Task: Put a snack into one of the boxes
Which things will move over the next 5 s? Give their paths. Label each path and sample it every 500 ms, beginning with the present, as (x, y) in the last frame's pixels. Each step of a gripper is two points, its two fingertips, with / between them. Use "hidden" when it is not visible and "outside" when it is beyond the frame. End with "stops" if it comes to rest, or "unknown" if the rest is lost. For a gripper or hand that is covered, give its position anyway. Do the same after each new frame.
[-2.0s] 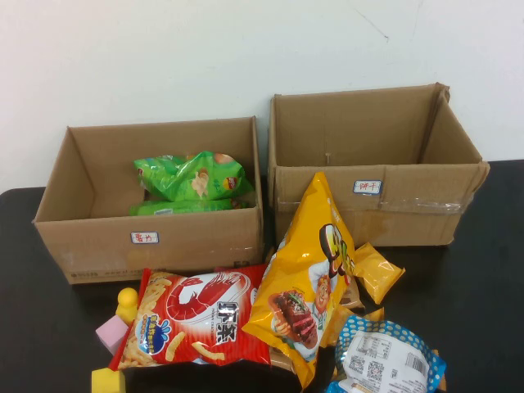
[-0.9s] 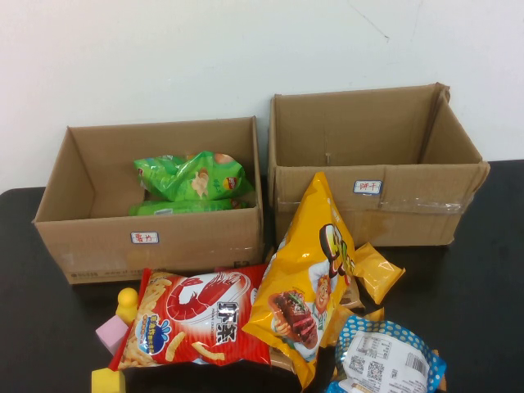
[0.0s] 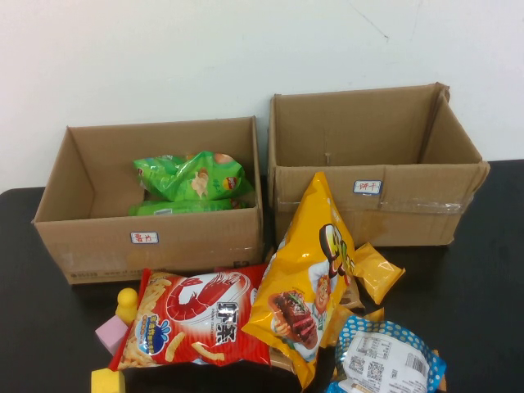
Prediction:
small yellow snack packet: (376, 273) (376, 273) (376, 273) (376, 273) (376, 273) (375, 273) (373, 271) (383, 268) (419, 269) (437, 250) (410, 201)
right gripper: outside outside outside outside (408, 315)/(432, 281) (377, 298)/(403, 266) (365, 289)/(384, 267) (378, 282)/(387, 271) (416, 279)/(423, 270) (431, 255)/(439, 248) (401, 197)/(417, 191)

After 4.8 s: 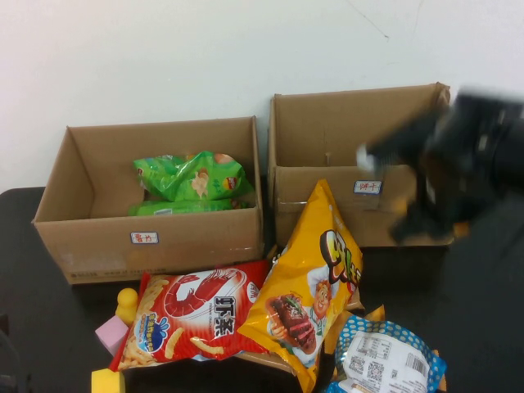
small yellow snack packet: (429, 216) (383, 178) hidden hidden hidden hidden hidden hidden hidden hidden hidden
blue polka-dot chip bag: (385, 365) (385, 365) (385, 365) (385, 365) (385, 365) (376, 365) (365, 364) (364, 354) (347, 277) (266, 135) (201, 125)
right gripper: (423, 217)/(431, 210) (369, 168)/(397, 162) (365, 146)/(403, 142) (404, 258)/(441, 251) (398, 369)/(432, 361) (374, 381)/(403, 364) (360, 369)/(374, 356) (359, 344)/(367, 334) (354, 252)/(360, 243) (287, 102)/(291, 94) (198, 78)/(207, 69)

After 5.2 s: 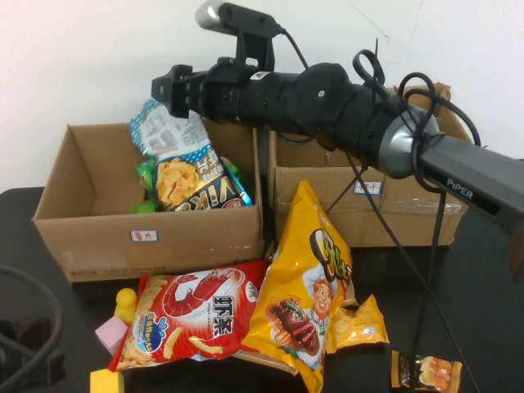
right gripper: (162, 109)/(175, 100) (199, 95)/(228, 87) (346, 113)/(371, 96) (446, 218)/(472, 200) outside outside outside outside outside outside outside

